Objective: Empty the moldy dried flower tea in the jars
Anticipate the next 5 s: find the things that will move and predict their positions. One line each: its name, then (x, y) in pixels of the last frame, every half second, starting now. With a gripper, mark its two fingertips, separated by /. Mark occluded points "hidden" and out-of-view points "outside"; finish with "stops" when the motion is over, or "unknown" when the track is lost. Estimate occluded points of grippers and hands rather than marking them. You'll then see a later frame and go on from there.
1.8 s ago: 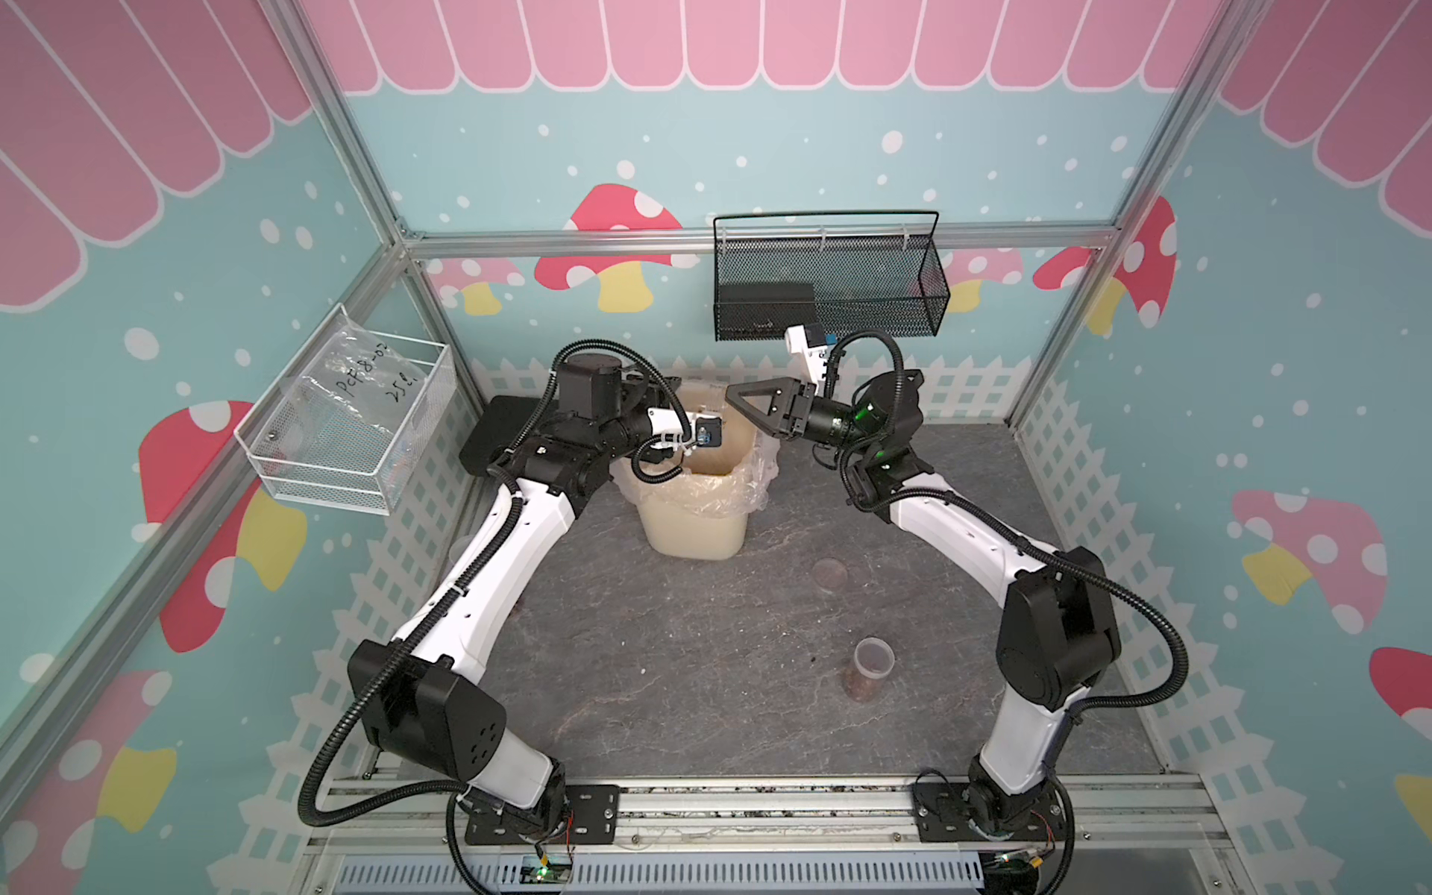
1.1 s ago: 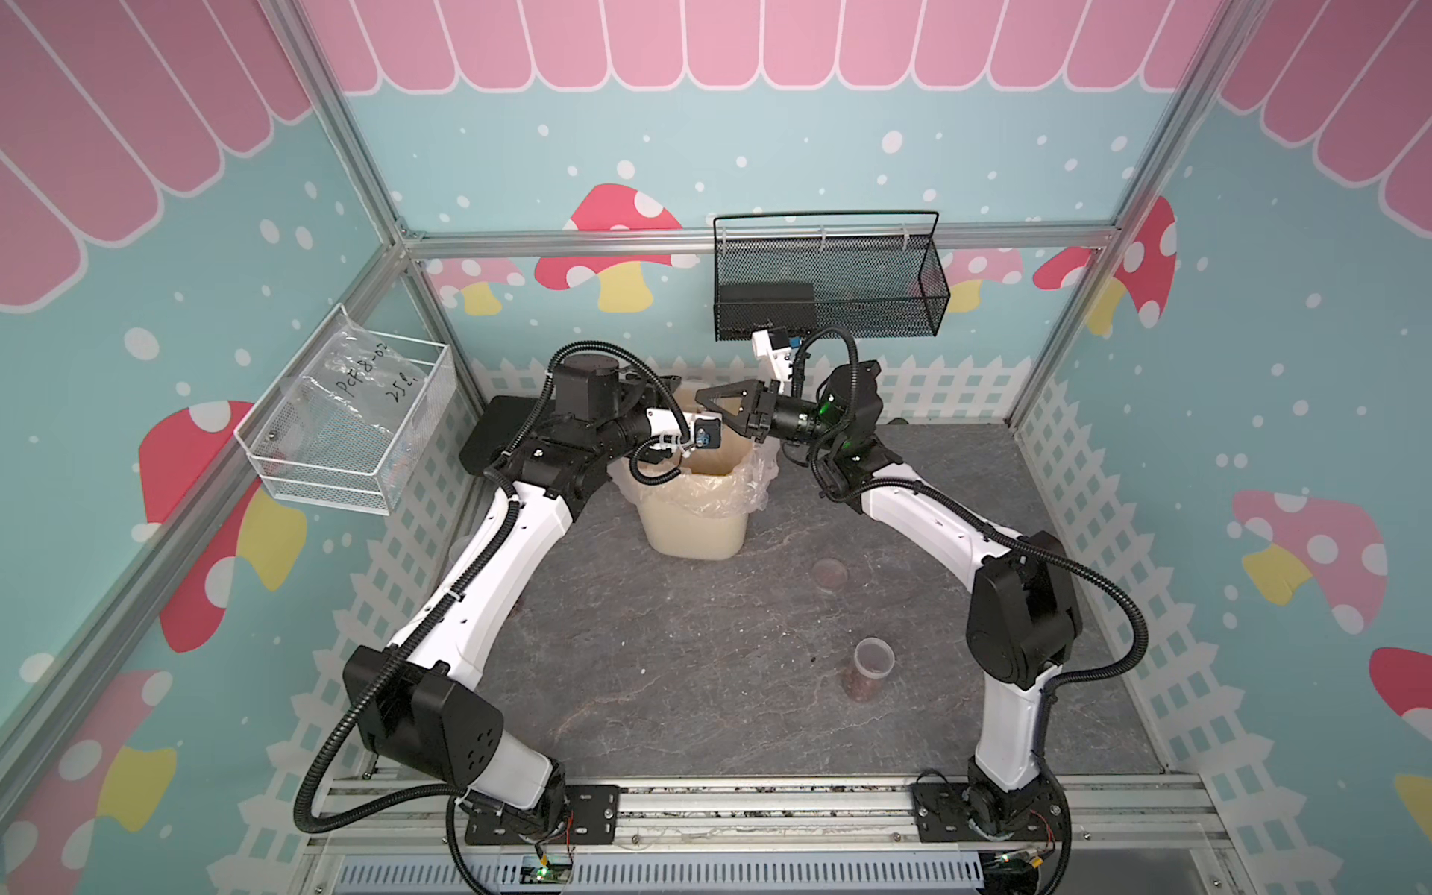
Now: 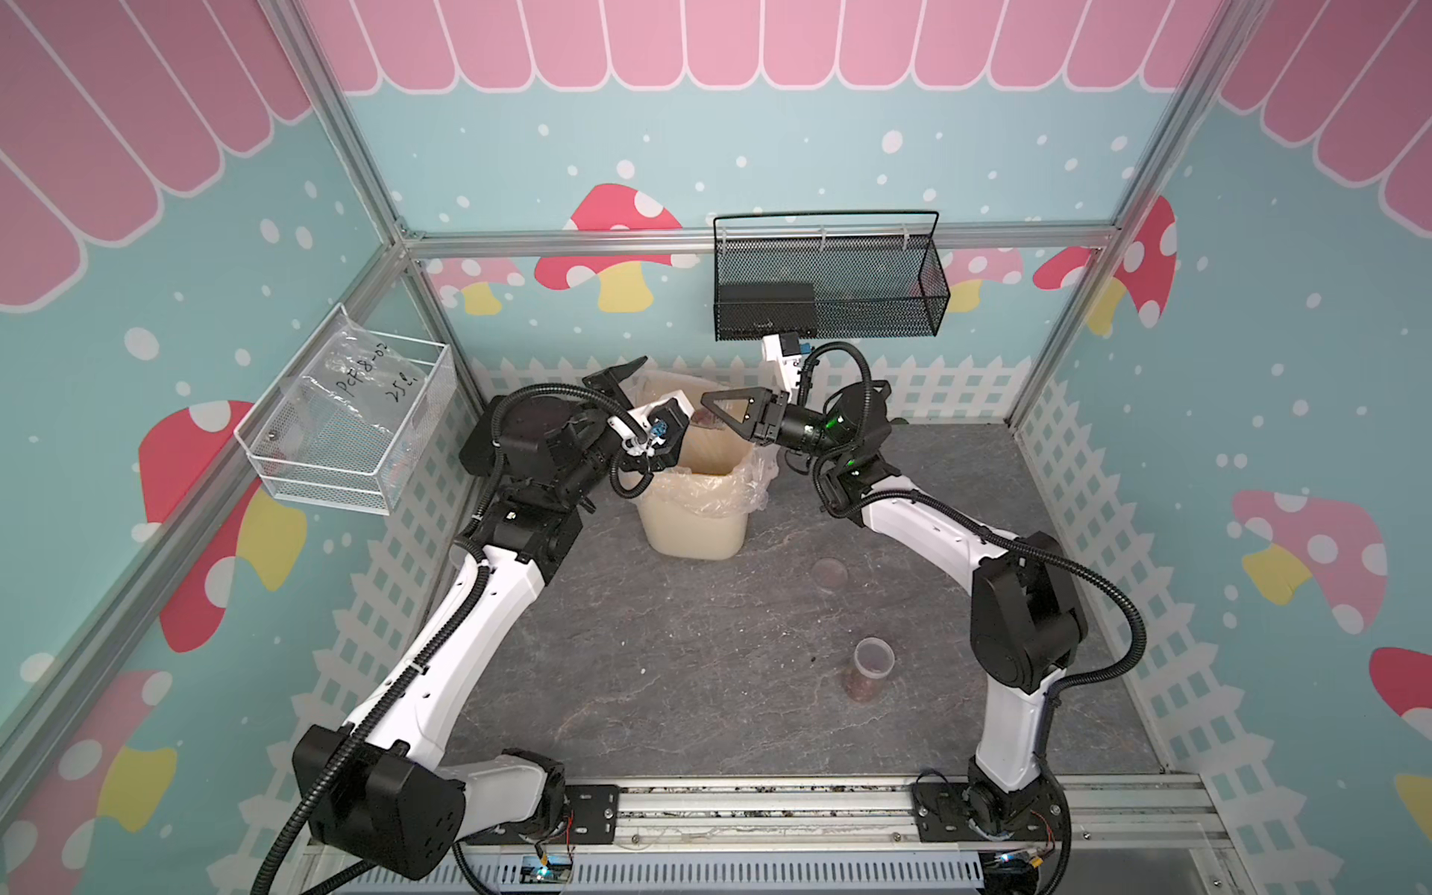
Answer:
robot's left gripper: (644, 360)/(684, 420) (580, 393)/(630, 374) (659, 432)/(666, 384) (675, 404)/(674, 366) (674, 392)/(673, 361) (660, 389)/(663, 360) (635, 372)/(655, 349) (675, 373)/(715, 370) (663, 374)/(702, 370) (669, 376)/(707, 372) (651, 373)/(686, 364)
robot's right gripper: (704, 397)/(704, 398) (710, 391)/(710, 392) (713, 400)/(712, 401) (704, 407)/(704, 407) (705, 405)/(702, 408) (713, 396)/(715, 401) (748, 413)/(764, 411) (777, 448)/(810, 433) stops

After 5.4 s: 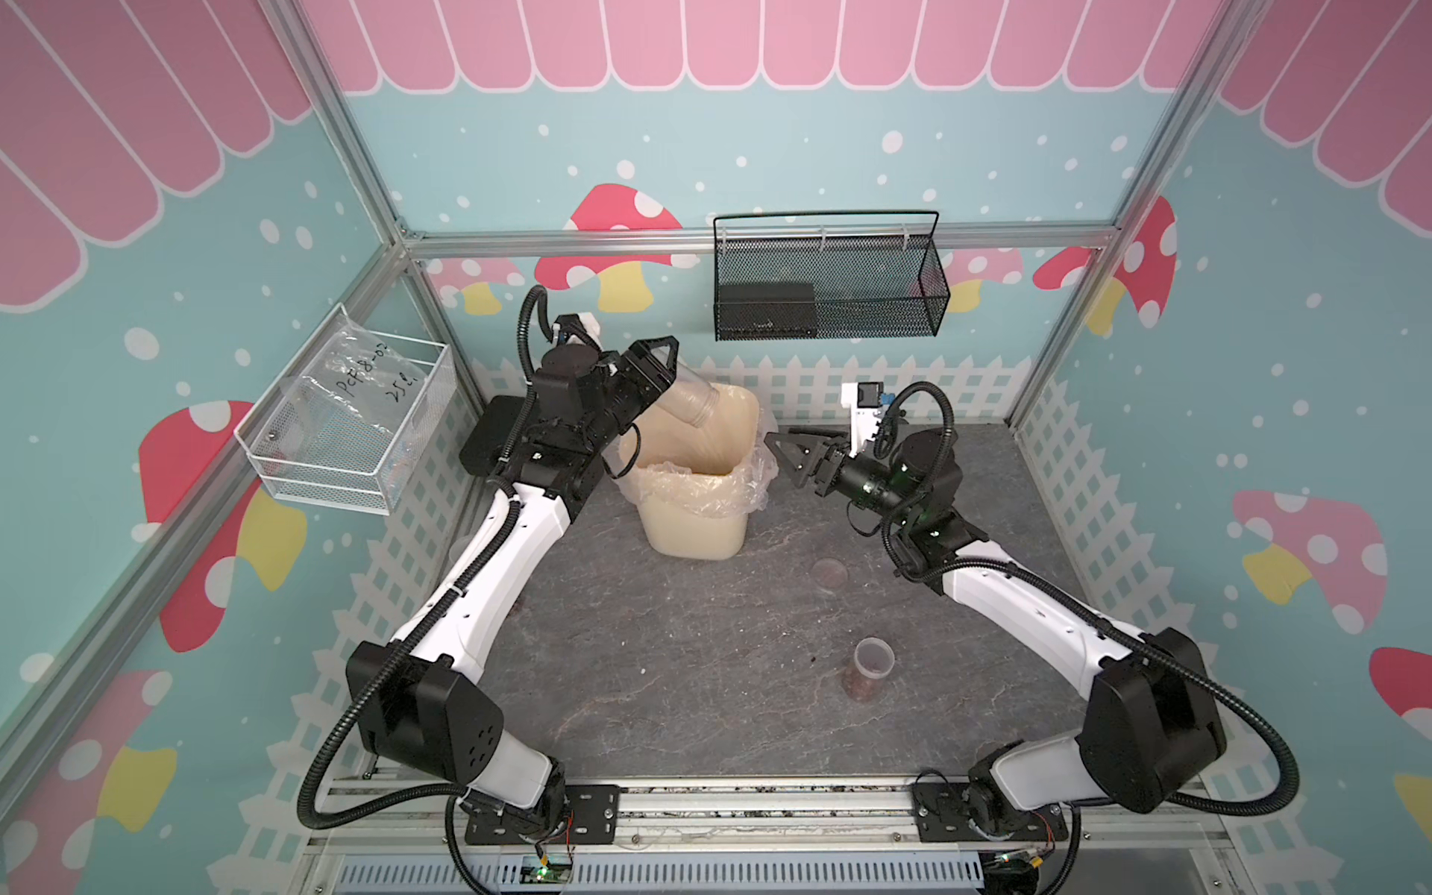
open clear plastic jar: (680, 392) (696, 394) (697, 395) (699, 395) (702, 392) (709, 393) (720, 396) (757, 422) (789, 473) (812, 504) (818, 508)
robot's left gripper: (651, 365)/(673, 342) (676, 374)/(682, 344) (680, 378)/(683, 348) (682, 378)/(685, 347) (686, 379)/(690, 349) (686, 385)/(691, 351) (645, 393)/(677, 360) (616, 465)/(673, 469) (624, 526)/(679, 542) (623, 533)/(678, 550) (607, 532)/(665, 544)
robot's right gripper: (767, 436)/(788, 431) (757, 418)/(758, 426) (743, 401)/(741, 409) (719, 394)/(719, 403) (704, 389)/(705, 396) (704, 395)/(706, 400) (726, 402)/(735, 402) (776, 428)/(804, 420) (784, 489)/(817, 478) (802, 507)/(833, 495) (811, 516)/(840, 504)

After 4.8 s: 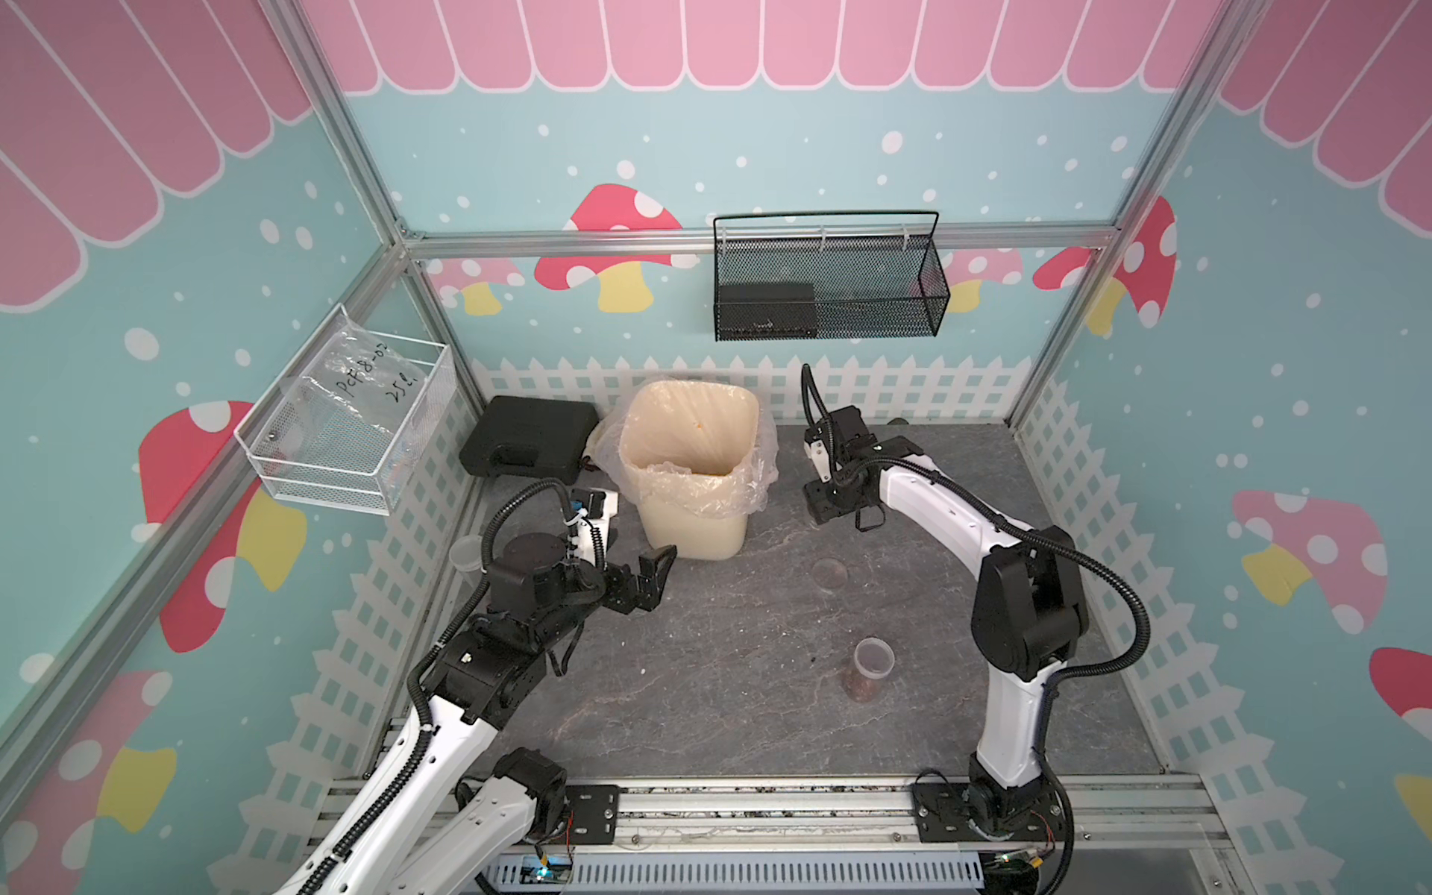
robot's left gripper: (617, 532)/(673, 549) (603, 535)/(661, 545) (607, 542)/(665, 553) (607, 542)/(664, 553) (608, 542)/(666, 554) (614, 544)/(670, 557) (666, 561)/(714, 588) stops
robot's right gripper: (811, 509)/(841, 497) (808, 519)/(836, 507) (804, 516)/(832, 504) (802, 516)/(832, 501) (799, 522)/(835, 505) (809, 489)/(853, 472) (842, 554)/(893, 539) (843, 648)/(893, 635) (850, 664)/(891, 653) (854, 671)/(888, 661) (845, 645)/(877, 635)

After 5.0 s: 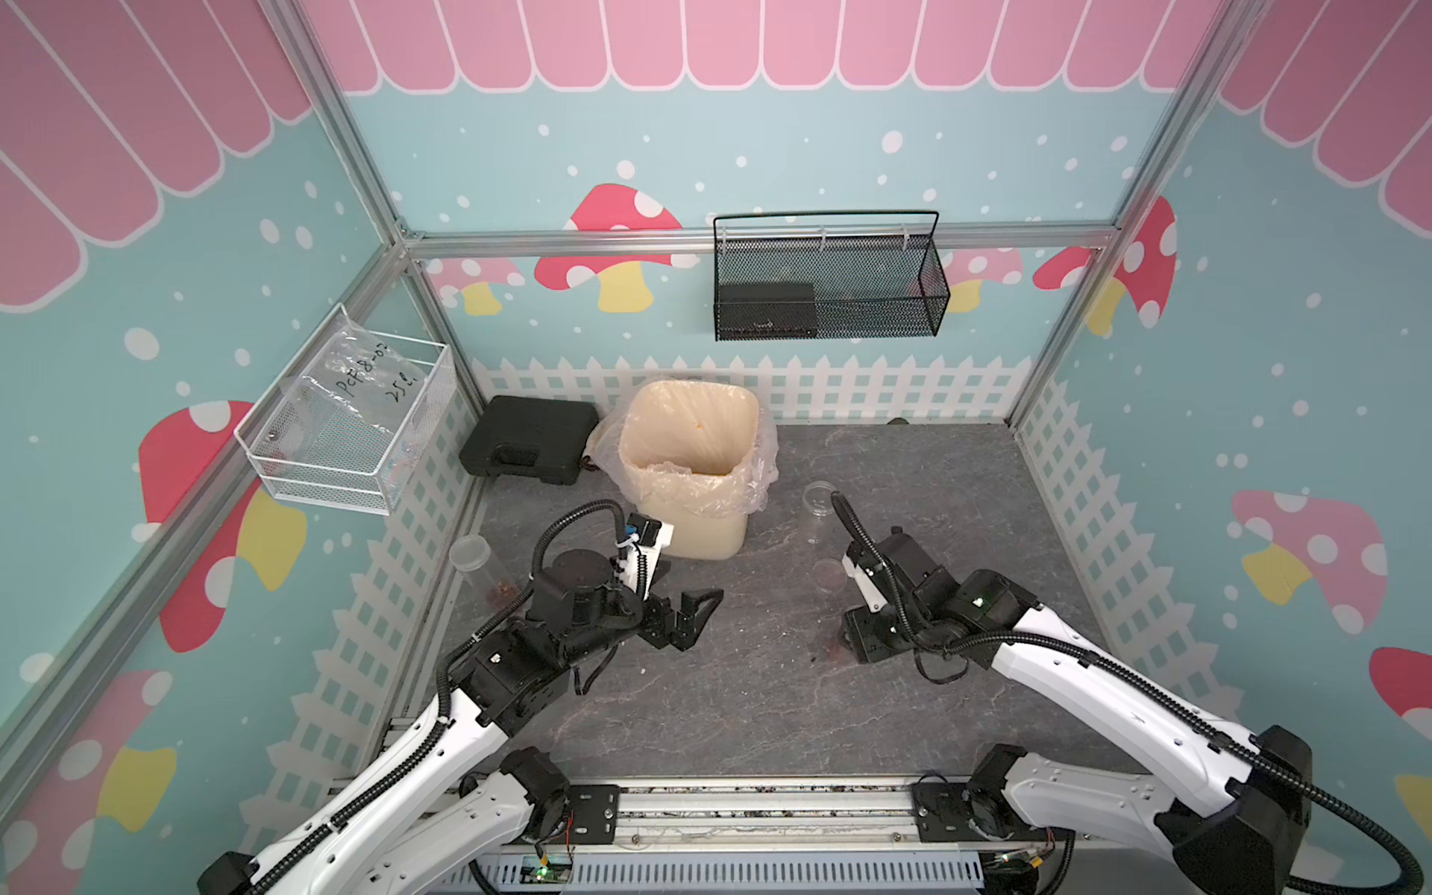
lidded clear jar with flower tea: (852, 642) (780, 589) (756, 598) (754, 606) (756, 611) (756, 611) (755, 610) (750, 609) (750, 609) (753, 616) (759, 632)
robot's left gripper: (671, 566)/(721, 594) (734, 569)/(778, 624) (735, 582)/(772, 642) (741, 586)/(771, 634) (744, 592)/(768, 634) (748, 598)/(767, 631) (746, 600)/(765, 633) (735, 591)/(755, 622) (735, 591)/(755, 622) (737, 597)/(755, 628) (755, 623)/(768, 659)
robot's right gripper: (841, 638)/(873, 627) (780, 589)/(804, 570) (764, 606)/(781, 583) (767, 615)/(783, 591) (766, 620)/(781, 595) (767, 619)/(782, 594) (776, 607)/(801, 565) (769, 603)/(807, 577) (758, 601)/(790, 582) (759, 607)/(777, 591) (773, 635)/(773, 598)

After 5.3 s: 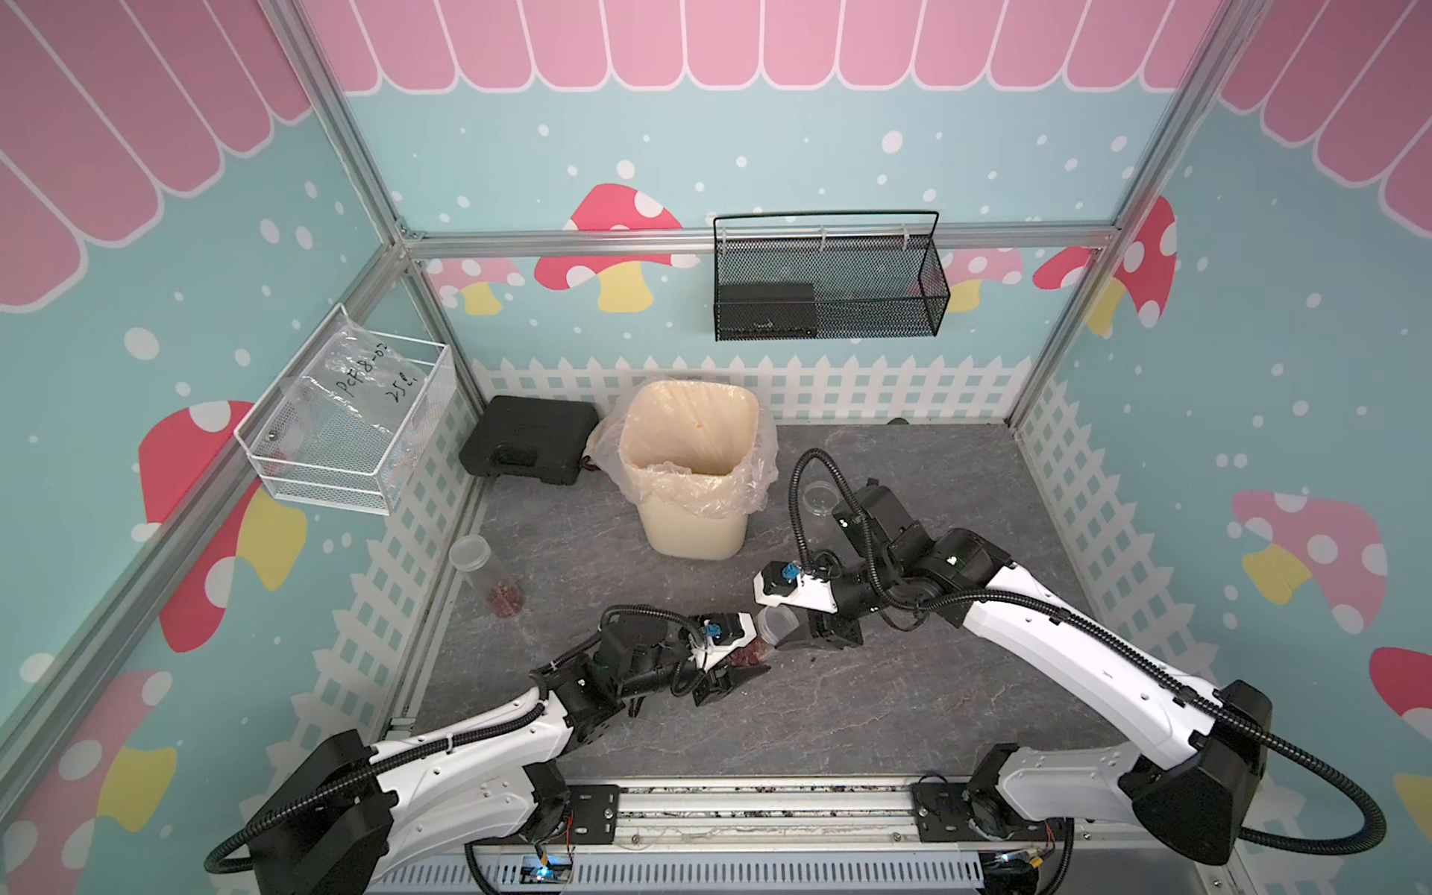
lidded clear jar with flower tea: (763, 640) (754, 618) (759, 613) (759, 617) (765, 636) (754, 619) (750, 611) (751, 612) (760, 631) (764, 639) (759, 627)
robot's left gripper: (757, 631)/(768, 668) (745, 603)/(762, 636) (748, 599)/(764, 633) (746, 602)/(762, 636) (760, 627)/(770, 663) (747, 605)/(763, 639) (739, 595)/(757, 628) (739, 598)/(756, 632) (752, 618)/(765, 654) (758, 631)/(769, 667) (744, 601)/(760, 634)
robot's right gripper: (777, 643)/(773, 605) (771, 580)/(797, 530) (763, 598)/(792, 574) (763, 611)/(781, 593) (781, 640)/(780, 602) (773, 590)/(791, 534) (761, 589)/(791, 562) (761, 610)/(778, 596) (777, 637)/(780, 601) (785, 646)/(778, 594) (773, 583)/(803, 538)

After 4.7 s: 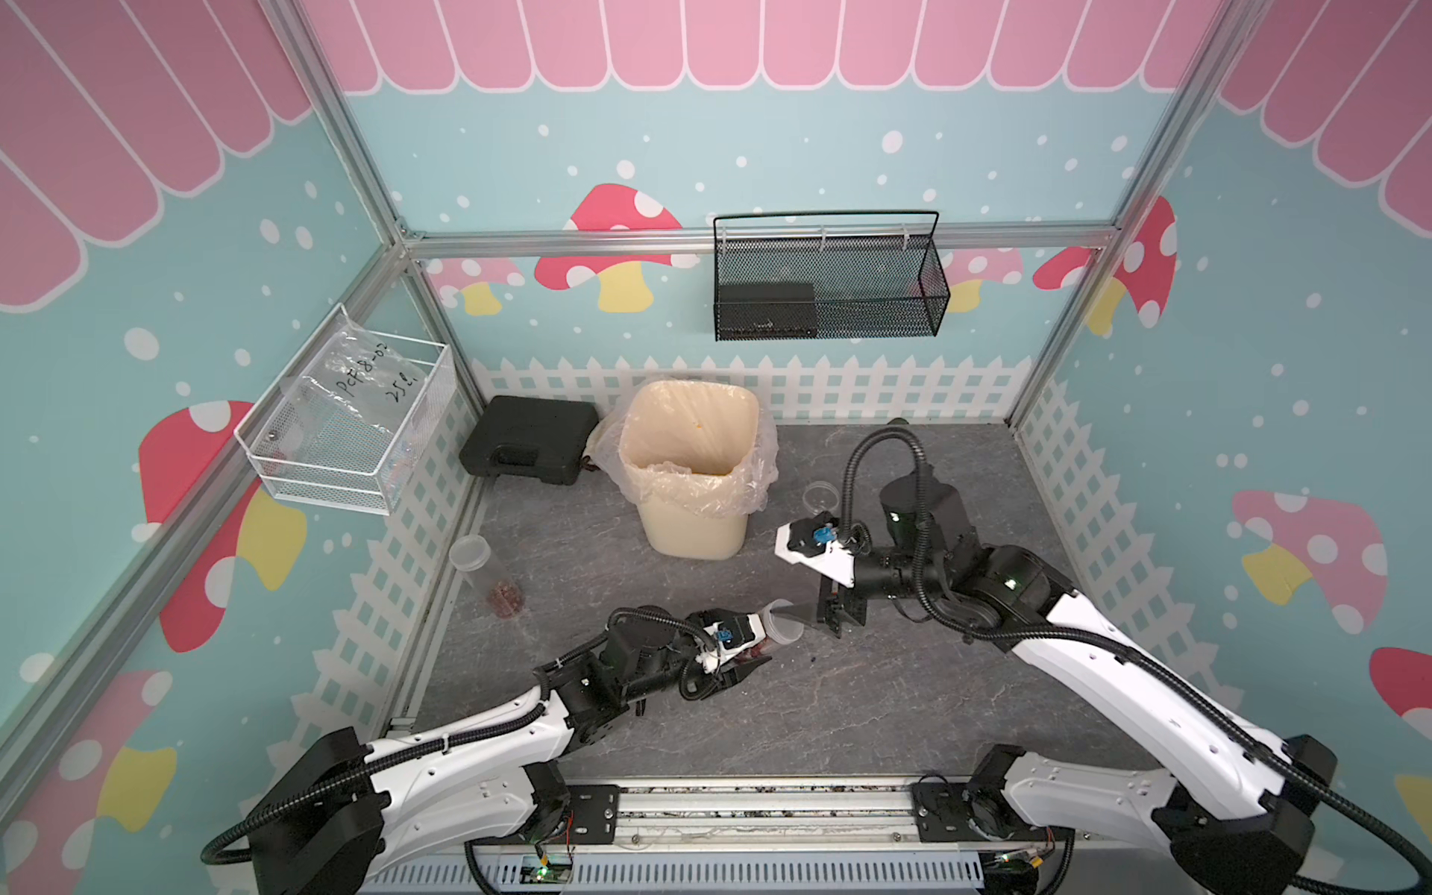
robot's right gripper: (772, 611)/(782, 545) (769, 588)/(800, 558) (762, 607)/(787, 585) (762, 615)/(777, 593) (777, 634)/(774, 598) (771, 633)/(768, 572) (771, 623)/(793, 576) (766, 626)/(791, 594) (770, 628)/(781, 599) (785, 637)/(775, 600) (778, 642)/(772, 568)

